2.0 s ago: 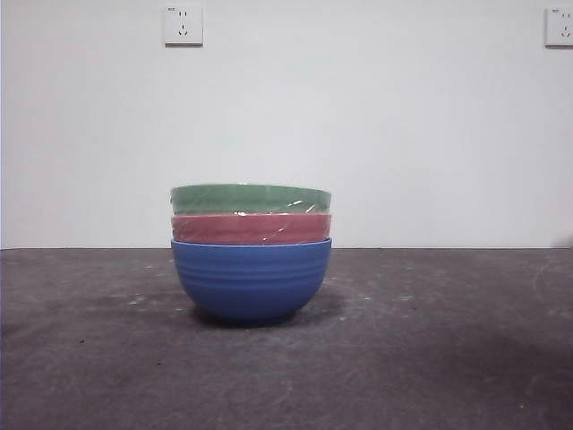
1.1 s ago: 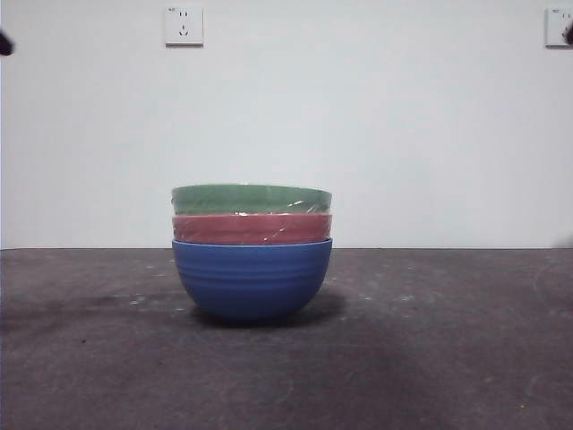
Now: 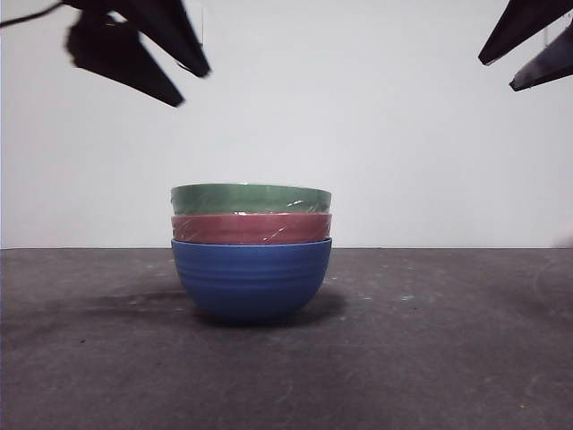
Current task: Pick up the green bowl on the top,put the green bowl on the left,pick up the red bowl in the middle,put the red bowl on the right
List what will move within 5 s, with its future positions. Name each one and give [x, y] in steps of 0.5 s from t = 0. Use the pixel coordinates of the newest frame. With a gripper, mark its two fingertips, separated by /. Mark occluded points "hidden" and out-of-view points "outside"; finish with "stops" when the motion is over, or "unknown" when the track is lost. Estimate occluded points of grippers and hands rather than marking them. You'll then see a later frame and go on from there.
green bowl: [251, 229] [251, 229] [247, 228] [236, 149] [131, 101] [69, 262] [61, 294] stops
red bowl: [252, 255] [252, 255] [248, 256] [244, 256] [244, 256] [244, 256] [244, 256] [244, 256] [244, 256] [252, 255] [275, 178]
left gripper: [206, 73]/[180, 103] [260, 177]/[239, 186] [251, 193]/[246, 192] [257, 104]/[252, 104] [164, 38]/[155, 40] [108, 215]/[99, 214] [97, 271]/[71, 262] [56, 105]/[17, 114] outside outside outside
right gripper: [482, 61]/[513, 87] [484, 63]/[515, 89] [485, 64]/[516, 90] [485, 64]/[516, 90] [485, 65]/[517, 91] [486, 65]/[517, 91] [462, 49]/[491, 76] [307, 44]/[338, 71] [206, 189]/[232, 193] [206, 225]/[214, 222] [230, 142]/[237, 139]

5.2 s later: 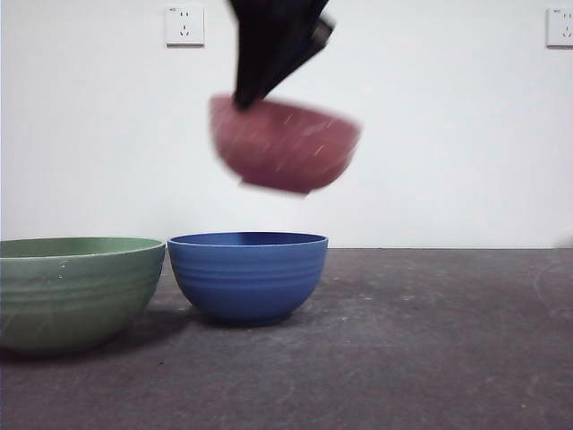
red bowl: [284, 145] [426, 173] [424, 276] [418, 285] stops
right gripper: [240, 107]/[246, 104] [368, 135]/[374, 131] [356, 230]/[375, 227] [346, 228]/[385, 224] outside outside outside outside outside outside outside

